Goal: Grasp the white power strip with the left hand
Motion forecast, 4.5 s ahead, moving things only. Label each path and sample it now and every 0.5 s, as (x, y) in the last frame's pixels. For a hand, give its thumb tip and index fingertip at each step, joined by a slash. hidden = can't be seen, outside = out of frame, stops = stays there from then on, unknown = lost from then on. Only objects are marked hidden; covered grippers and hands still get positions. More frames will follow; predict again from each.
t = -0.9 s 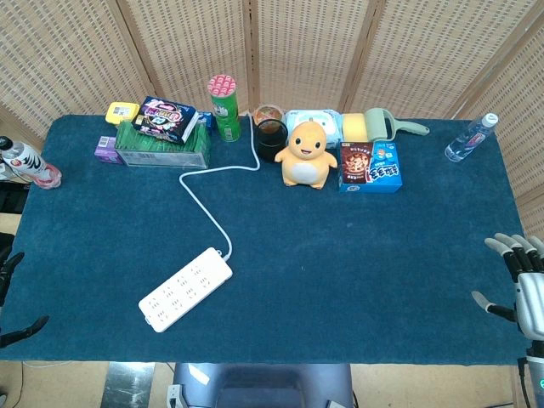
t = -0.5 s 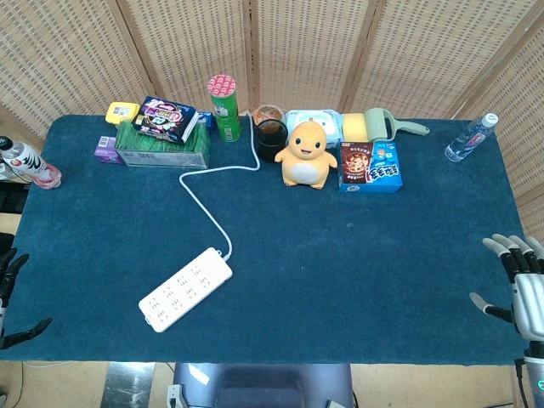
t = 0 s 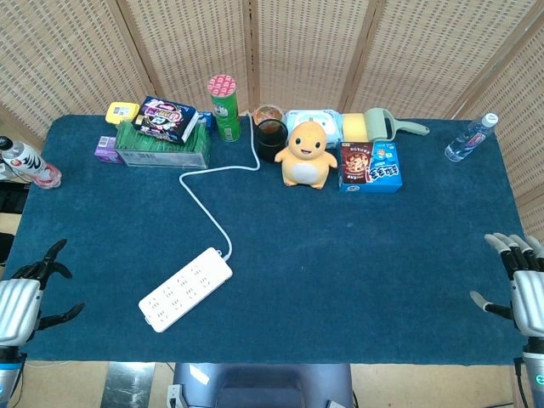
left robot hand: (83, 304)/(65, 241) (144, 278)/(152, 241) (179, 279)/(187, 259) (192, 278)/(200, 264) (198, 280)/(205, 266) (203, 280)/(209, 267) (205, 279)/(211, 266) (206, 279)/(212, 266) (204, 279)/(210, 265) (201, 279)/(207, 264)
right robot hand: (471, 292)/(485, 236) (470, 292)/(485, 235) (474, 290)/(491, 233) (475, 290)/(492, 233) (476, 290)/(494, 232) (478, 289)/(497, 231) (480, 288)/(500, 231) stops

